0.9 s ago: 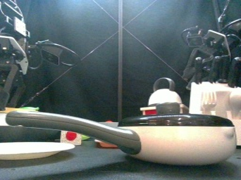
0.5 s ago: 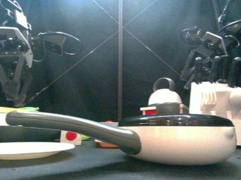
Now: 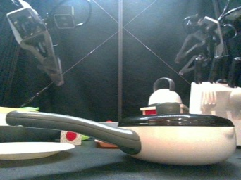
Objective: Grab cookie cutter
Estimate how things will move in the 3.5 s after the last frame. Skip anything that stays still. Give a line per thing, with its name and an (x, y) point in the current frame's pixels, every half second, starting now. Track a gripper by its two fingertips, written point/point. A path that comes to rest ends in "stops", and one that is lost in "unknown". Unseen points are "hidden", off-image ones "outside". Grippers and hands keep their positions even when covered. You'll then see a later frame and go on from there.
left gripper: (58, 85)/(62, 83) (67, 53)/(73, 61) (72, 27)/(80, 44) (65, 24)/(74, 43) (64, 26)/(73, 45) (64, 29)/(73, 48) stops

